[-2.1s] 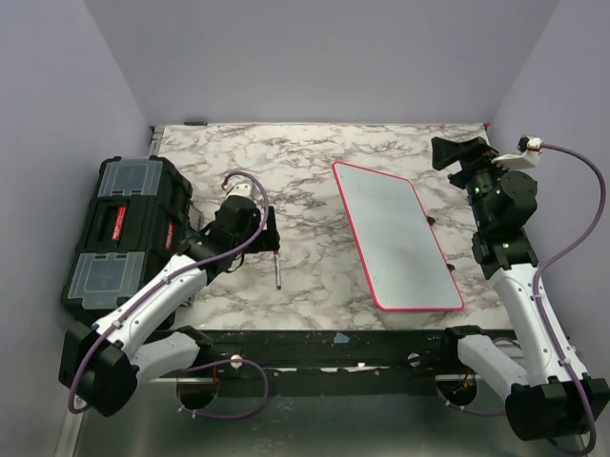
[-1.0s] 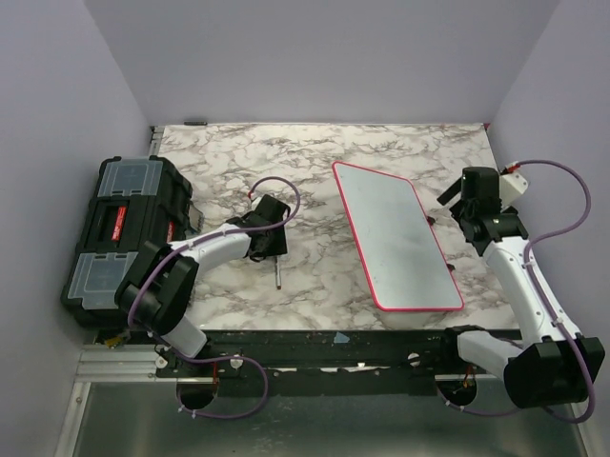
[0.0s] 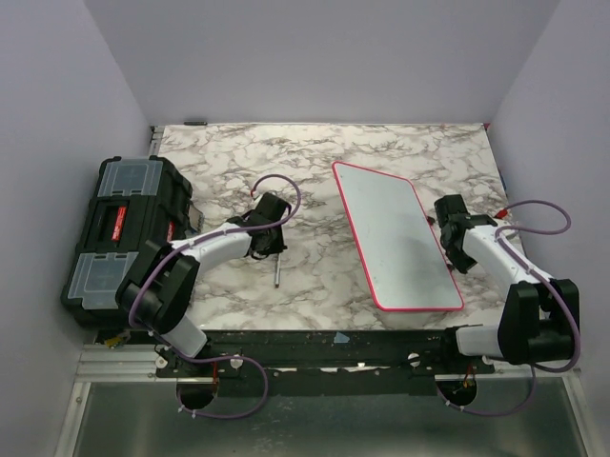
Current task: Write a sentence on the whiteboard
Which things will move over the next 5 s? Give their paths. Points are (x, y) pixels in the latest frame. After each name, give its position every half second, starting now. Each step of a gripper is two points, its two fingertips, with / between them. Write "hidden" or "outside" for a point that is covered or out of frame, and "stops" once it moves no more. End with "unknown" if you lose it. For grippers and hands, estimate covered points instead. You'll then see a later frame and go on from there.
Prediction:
red-framed whiteboard: (396, 239) (396, 238) (383, 230) (366, 220) (349, 209) (339, 198) (335, 190) stops
white marker pen: (278, 267) (278, 257) (275, 249) (271, 242) (259, 234) (253, 232) (248, 230) (249, 230) (254, 229) (267, 222) (282, 211)
red marker cap: (280, 243) (278, 232) (276, 222) (272, 213) (260, 205) (254, 201) (248, 199) (249, 199) (252, 197) (261, 190) (272, 180)
robot's left gripper: (279, 249)/(280, 248) (278, 238)/(279, 238) (276, 228)/(277, 228) (271, 216)/(272, 216) (258, 210)/(259, 210) (252, 207)/(252, 207) (247, 206)/(248, 206) (247, 206)/(248, 206) (250, 203)/(251, 203) (266, 193)/(267, 193) (285, 181)/(286, 181)
robot's right gripper: (464, 263)/(468, 269) (452, 272)/(456, 276) (439, 279)/(441, 281) (413, 270)/(414, 271) (390, 265)/(394, 268) (364, 265)/(368, 268) (339, 266)/(342, 268) (337, 268)/(342, 270) (354, 278)/(373, 284) (345, 238)/(359, 236) (325, 207)/(330, 204)

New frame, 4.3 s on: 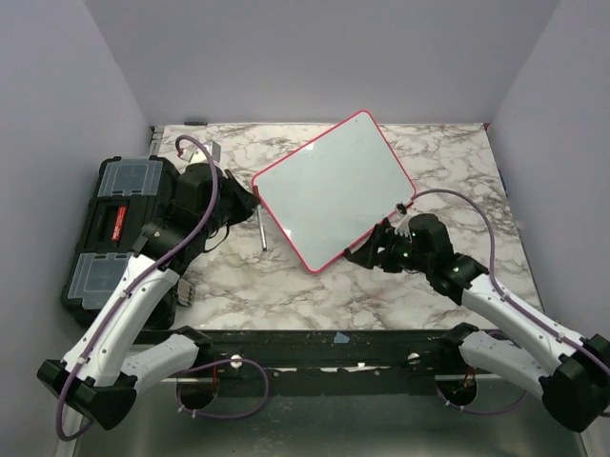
white marker pen: (261, 226) (276, 215) (291, 205) (303, 199) (305, 208) (305, 218) (305, 224) (305, 226) (306, 219) (306, 198) (306, 188)
red marker cap: (256, 193) (267, 184) (278, 174) (286, 169) (283, 184) (282, 199) (280, 208) (280, 210) (280, 207) (278, 190) (278, 182)
robot's left gripper: (256, 199)/(257, 199) (281, 189)/(282, 188) (290, 174)/(290, 174) (287, 173)/(287, 173) (250, 174)/(271, 166) (265, 197)/(279, 199) (277, 203)/(282, 203) (281, 204)/(282, 204) (280, 199)/(281, 199) (277, 180)/(277, 180) (276, 172)/(276, 172)
robot's right gripper: (350, 257)/(368, 260) (331, 215)/(340, 211) (313, 204)/(317, 202) (299, 204)/(299, 204) (302, 208)/(302, 208) (305, 227)/(305, 226) (304, 229)/(304, 228) (304, 231)/(304, 230) (300, 221)/(311, 204) (303, 200)/(307, 186) (298, 193)/(299, 185)

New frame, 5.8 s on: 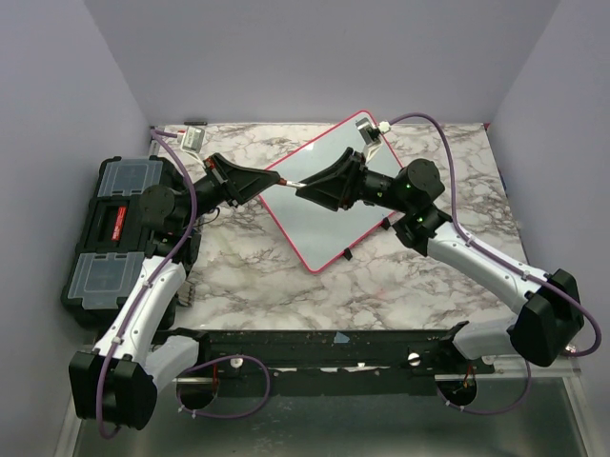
white marker pen: (307, 186) (307, 185) (307, 185) (306, 188) (304, 193) (317, 200) (338, 210) (352, 219) (362, 223) (359, 221) (357, 211)
red marker cap: (279, 181) (279, 180) (278, 180) (277, 183) (265, 181) (239, 184) (234, 216) (247, 248) (256, 255) (261, 252) (261, 252)
robot's left gripper: (278, 172)/(278, 172) (278, 172)/(278, 172) (278, 171)/(278, 171) (276, 172)/(277, 172) (270, 180)/(270, 179) (237, 169)/(238, 168) (232, 214)/(235, 213) (241, 256)/(244, 255) (235, 261)/(252, 249) (223, 216)/(249, 205) (222, 152)/(250, 148)
robot's right gripper: (296, 191)/(297, 186) (296, 189)/(296, 186) (296, 186)/(296, 185) (296, 186)/(296, 185) (294, 195)/(294, 194) (315, 205)/(315, 204) (338, 211)/(339, 209) (353, 218)/(355, 217) (361, 222)/(362, 221) (357, 219)/(359, 218) (352, 212)/(354, 211)

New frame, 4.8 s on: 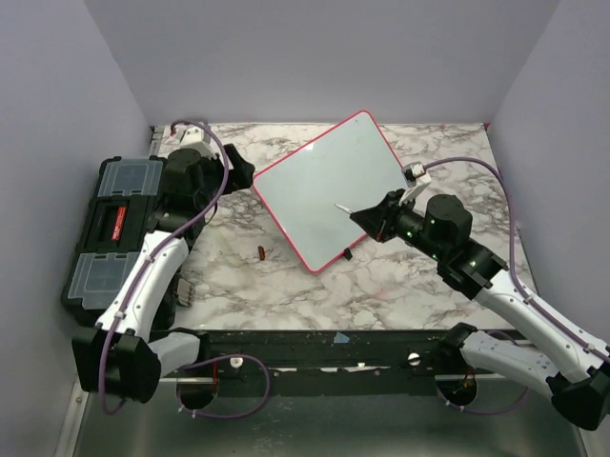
white marker pen: (356, 214) (357, 207) (356, 206) (354, 204) (351, 201) (348, 199) (348, 199) (347, 201) (342, 199) (331, 191) (317, 197)
robot's left gripper: (223, 171)/(251, 165) (238, 143)/(260, 142) (260, 162)/(273, 158) (272, 167)/(279, 164) (274, 164)/(281, 161) (280, 170)/(283, 169) (282, 166)/(284, 166) (286, 169)/(286, 168) (289, 170)/(290, 170) stops
robot's right gripper: (353, 213)/(355, 212) (354, 205)/(356, 204) (352, 203)/(354, 203) (350, 202)/(352, 202) (347, 197)/(349, 197) (345, 197)/(347, 196) (344, 197)/(346, 197) (342, 199)/(344, 198) (337, 200)/(339, 199) (327, 191)/(329, 190) (309, 195)/(311, 194)

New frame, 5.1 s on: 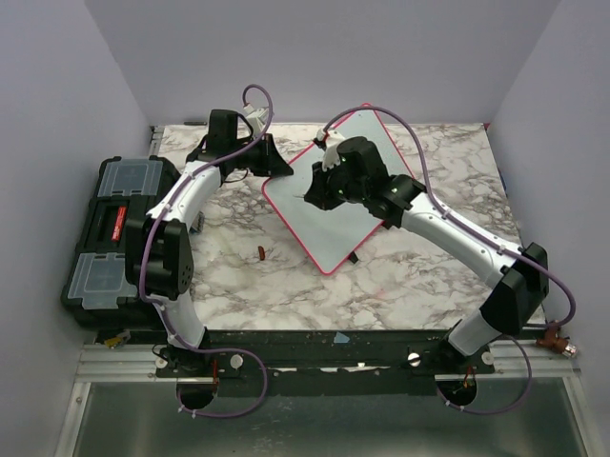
white marker pen: (314, 198) (307, 192) (304, 191) (305, 193) (310, 206) (312, 200) (309, 190) stops
robot's right gripper: (306, 197)/(308, 196) (299, 190)/(301, 189) (296, 190)/(298, 189) (298, 193)/(300, 192) (304, 207)/(307, 206) (306, 204)/(309, 203) (302, 182)/(305, 181) (299, 186)/(301, 185) (297, 185)/(299, 185) (301, 184)/(304, 183) (303, 189)/(305, 188)

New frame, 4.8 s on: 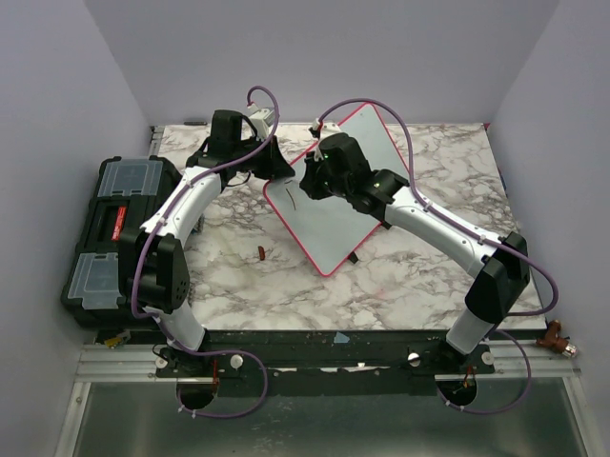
white marker pen: (307, 185) (306, 190) (306, 195) (312, 199) (315, 205) (313, 212) (320, 209) (331, 195) (329, 188) (321, 185) (318, 185)
robot's right gripper: (302, 185)/(305, 184) (299, 195)/(301, 194) (302, 196)/(304, 195) (310, 199)/(313, 198) (310, 205)/(313, 204) (303, 212)/(305, 212) (315, 207)/(318, 207) (325, 195)/(327, 194) (326, 185)/(328, 184) (314, 182)/(316, 181) (313, 184)/(315, 183)

